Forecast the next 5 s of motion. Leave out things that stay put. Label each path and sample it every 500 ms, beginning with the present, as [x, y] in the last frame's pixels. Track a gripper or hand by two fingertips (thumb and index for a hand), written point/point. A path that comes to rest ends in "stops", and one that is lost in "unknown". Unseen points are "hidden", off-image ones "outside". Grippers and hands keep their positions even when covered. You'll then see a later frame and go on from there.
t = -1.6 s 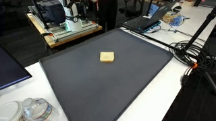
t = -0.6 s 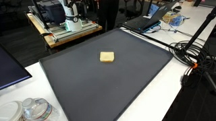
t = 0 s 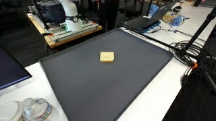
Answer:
gripper: [94, 1]/[103, 2] [108, 0]/[114, 3] [114, 3]/[120, 7] [115, 4]/[121, 9] [118, 13]/[124, 17] [126, 20]/[132, 25] [128, 27]/[135, 30] [128, 36]/[135, 36] [122, 47]/[131, 43] [116, 61]/[125, 53] [111, 73]/[118, 62]

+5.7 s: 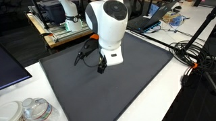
gripper: [101, 72]/[108, 61] [95, 65]/[101, 55] [91, 56]/[98, 47] [88, 51]/[96, 43] [84, 45]/[94, 38] [88, 38]/[99, 33] [92, 27]/[104, 24] [97, 17]/[109, 16] [98, 15]/[110, 15] [106, 24]/[117, 23] [103, 37]/[114, 37]

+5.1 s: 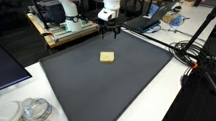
slice of white bread: [107, 57] [107, 57] [107, 57] [107, 57] [107, 57] [105, 58] [103, 61] [103, 62] [104, 63] [107, 62] [111, 61]
gripper: [103, 39]/[114, 38] [105, 43]/[116, 43] [104, 44]/[114, 44] [106, 46]/[117, 48] [106, 51]/[115, 53] [103, 54]/[113, 57] [101, 56]/[110, 59] [104, 58]/[108, 59] [105, 60]/[107, 60] [109, 59]/[110, 59] [111, 56]/[112, 56]

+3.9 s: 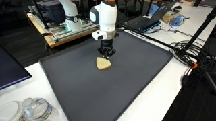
slice of white bread: [103, 63] [107, 62] [110, 61] [113, 60] stops
gripper: [105, 60]/[106, 60] [108, 60]/[110, 60] [110, 57]/[111, 57] [112, 56]/[113, 55] [111, 56]/[111, 56] [107, 56]/[112, 54] [103, 49]/[114, 47] [107, 40]/[118, 40] [113, 33]/[124, 34] [118, 31]/[130, 33] [120, 36]/[132, 39]

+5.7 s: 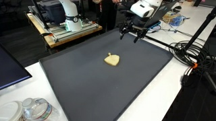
operator's hand: [119, 1]/[117, 2] [115, 1]/[114, 7] [107, 3]/[105, 8] outside outside outside outside outside outside outside outside
gripper: [121, 39]/[134, 42] [121, 44]/[134, 46] [115, 52]/[130, 51] [110, 62]/[124, 58] [107, 72]/[120, 64] [101, 70]/[112, 61] [93, 64]/[103, 55] [92, 55]/[101, 47] [92, 47]/[101, 39] [95, 40]/[104, 33] [97, 38]/[106, 33]

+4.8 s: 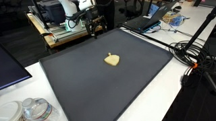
gripper: [97, 39]/[106, 33] [97, 39]/[106, 33] [97, 40]/[105, 36] [102, 43]/[106, 38] [108, 45]/[109, 40] [112, 50]/[112, 44] [115, 56]/[115, 49] [115, 60]/[115, 53] [114, 62]/[115, 55] [114, 63]/[116, 57] [116, 62]/[116, 60]

